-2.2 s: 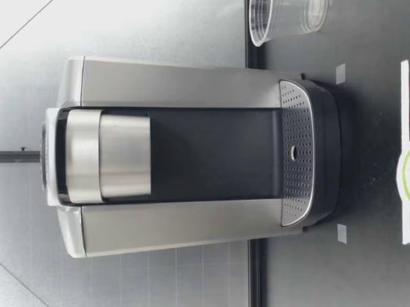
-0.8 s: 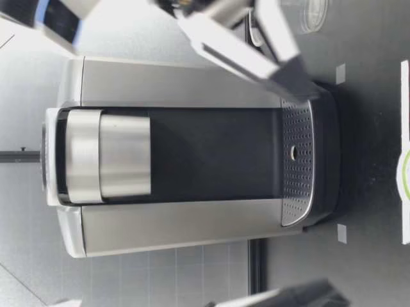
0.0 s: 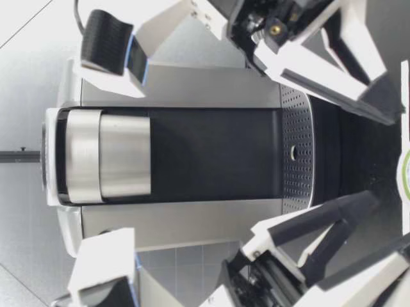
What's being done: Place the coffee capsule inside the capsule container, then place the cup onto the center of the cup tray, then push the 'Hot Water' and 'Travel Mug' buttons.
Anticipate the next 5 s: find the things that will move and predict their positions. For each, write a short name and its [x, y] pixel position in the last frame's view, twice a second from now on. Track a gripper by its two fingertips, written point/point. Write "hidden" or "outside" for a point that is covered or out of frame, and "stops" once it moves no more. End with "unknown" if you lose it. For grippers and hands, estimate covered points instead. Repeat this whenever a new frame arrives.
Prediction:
white coffee capsule: [406, 175] [406, 175] [406, 175] [406, 175] [404, 177] [390, 196] [365, 215] [360, 216] [359, 216] [351, 216] [255, 206]
silver coffee machine lid: [72, 157] [72, 157] [72, 157] [72, 157] [72, 157] [72, 157] [72, 157] [71, 157] [54, 157] [30, 157] [21, 157]
left gripper: [402, 114]/[391, 123] [409, 123]/[400, 131] [409, 127]/[406, 136] [409, 129]/[408, 137] [384, 133]/[381, 141] [238, 154]/[228, 158] [119, 148]/[114, 148] [81, 145]/[77, 144] [17, 140]/[16, 136] [0, 130]/[0, 126] [0, 122]/[0, 118]
right gripper: [375, 197]/[409, 235] [391, 183]/[409, 230] [402, 168]/[409, 218] [404, 162]/[409, 209] [399, 163]/[409, 202] [367, 183]/[399, 212] [329, 200]/[368, 227] [323, 202]/[361, 228] [321, 202]/[359, 228] [312, 200]/[351, 228] [220, 194]/[252, 222]

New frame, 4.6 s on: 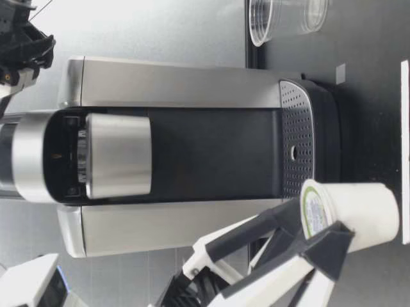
white coffee capsule: [349, 216] [232, 204] [113, 190] [16, 170] [27, 162] [44, 150] [30, 157] [40, 159] [51, 159] [62, 157] [70, 156]
silver coffee machine lid: [26, 157] [20, 157] stops
left gripper: [0, 128]/[0, 124] [0, 121]/[0, 117] [0, 110]/[0, 106] [0, 88]/[0, 84] [0, 78]/[0, 74] [0, 74]/[0, 70] [0, 74]/[0, 70] [10, 78]/[5, 75] [10, 79]/[4, 76] [8, 79]/[3, 76] [5, 79]/[1, 76]
right gripper: [310, 200]/[348, 228] [197, 192]/[227, 220] [85, 181]/[106, 208] [1, 162]/[13, 179] [8, 156]/[32, 165] [27, 145]/[52, 152] [12, 150]/[37, 159] [17, 154]/[47, 162] [14, 158]/[49, 163] [10, 161]/[50, 163] [23, 174]/[62, 175]

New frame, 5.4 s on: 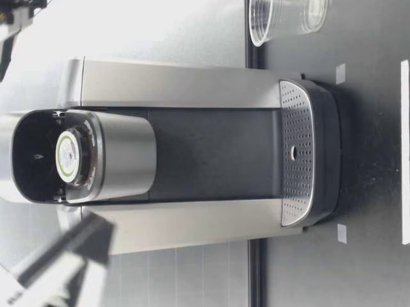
clear plastic cup: [287, 14] [287, 14] [287, 14] [287, 14] [287, 14] [287, 14] [287, 14] [287, 14] [287, 14] [277, 40] [261, 83]
silver coffee machine lid: [17, 157] [18, 157] [29, 157] [56, 157] [71, 157] stops
left gripper: [1, 82]/[0, 78] [16, 108]/[11, 105] [8, 126]/[4, 123] [4, 106]/[3, 102] [27, 110]/[20, 109] [124, 29]/[120, 29] outside outside outside outside outside
right gripper: [91, 214]/[111, 224] [155, 243]/[162, 274] [167, 248]/[172, 279] [169, 248]/[174, 278] [174, 247]/[179, 278] [186, 250]/[195, 282] [204, 254]/[218, 286] [209, 257]/[225, 290] [213, 259]/[229, 293] [217, 261]/[234, 295] [221, 263]/[239, 297]

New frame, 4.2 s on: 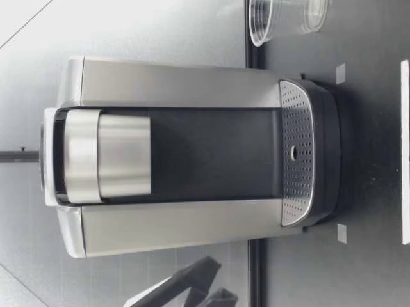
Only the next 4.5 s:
clear plastic cup: [287, 14] [271, 57] [254, 100] [247, 132] [251, 140] [259, 139] [261, 136] stops
left gripper: outside outside [226, 81]/[231, 77] [227, 97]/[232, 92] [232, 106]/[236, 101] [228, 112]/[238, 104] [215, 96]/[227, 86] [173, 74]/[185, 66] [123, 51]/[136, 47] [74, 29]/[86, 28]
right gripper: [215, 260]/[232, 294] [219, 262]/[236, 296] [222, 264]/[240, 298] [226, 267]/[245, 301] [226, 270]/[242, 304] [225, 271]/[241, 305] [225, 271]/[241, 305] [193, 273]/[201, 305] [153, 275]/[152, 305] [112, 278]/[102, 306]

